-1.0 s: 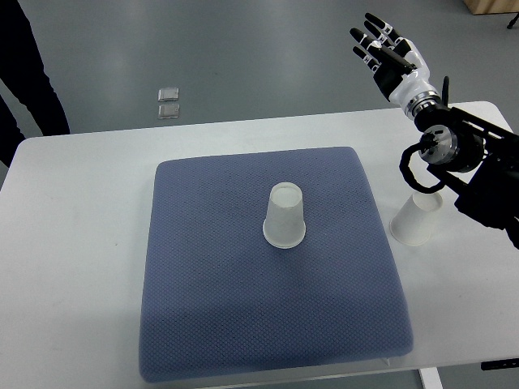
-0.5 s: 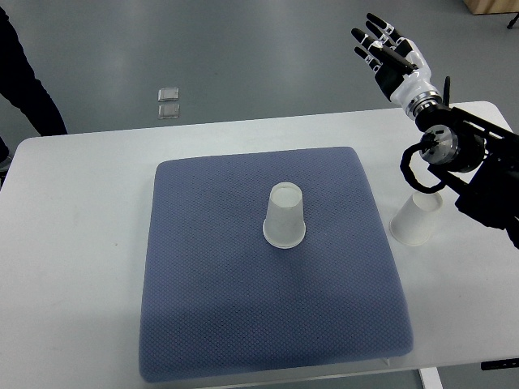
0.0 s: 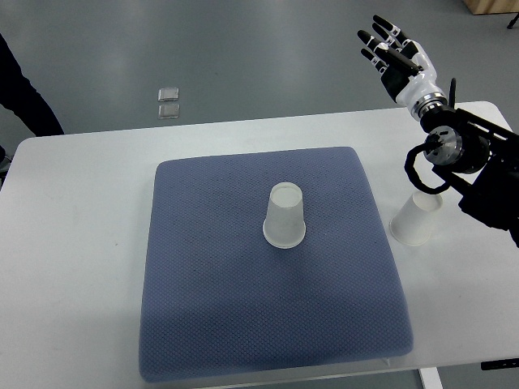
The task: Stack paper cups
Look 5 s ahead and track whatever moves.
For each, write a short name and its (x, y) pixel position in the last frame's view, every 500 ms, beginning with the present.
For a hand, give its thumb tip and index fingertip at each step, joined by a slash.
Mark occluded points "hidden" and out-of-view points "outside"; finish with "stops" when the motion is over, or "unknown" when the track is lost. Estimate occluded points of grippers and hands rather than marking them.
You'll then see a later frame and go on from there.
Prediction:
white paper cup: (416, 218) (416, 218) (416, 218) (416, 218) (416, 218) (416, 218) (416, 218) (415, 218) (415, 219) (411, 198) (384, 150)
five-fingered robot hand: (378, 47)/(358, 32) (383, 44)/(363, 28) (402, 92)/(377, 73) (421, 140)/(391, 118) (437, 183)/(403, 159) (440, 205)/(407, 183) (436, 218)/(403, 197) (428, 227)/(397, 205) (421, 226)/(398, 209) (414, 204)/(394, 189) (389, 157)/(366, 143)

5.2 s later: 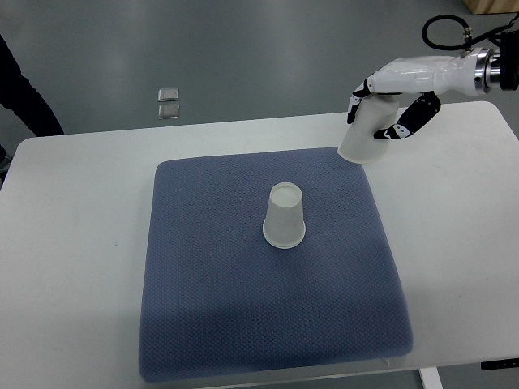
white paper cup: (368, 129) (289, 151) (287, 168) (291, 175) (293, 183) (289, 193) (285, 203) (284, 210) stops
five-fingered robot hand: (375, 135)/(349, 122) (297, 156)/(268, 143) (294, 174)/(267, 162) (298, 180)/(272, 169) (299, 188)/(274, 176) (305, 196)/(273, 178) (314, 175)/(278, 151) (321, 136)/(288, 108) (299, 64)/(288, 21) (320, 31)/(329, 14) (352, 50)/(338, 33)

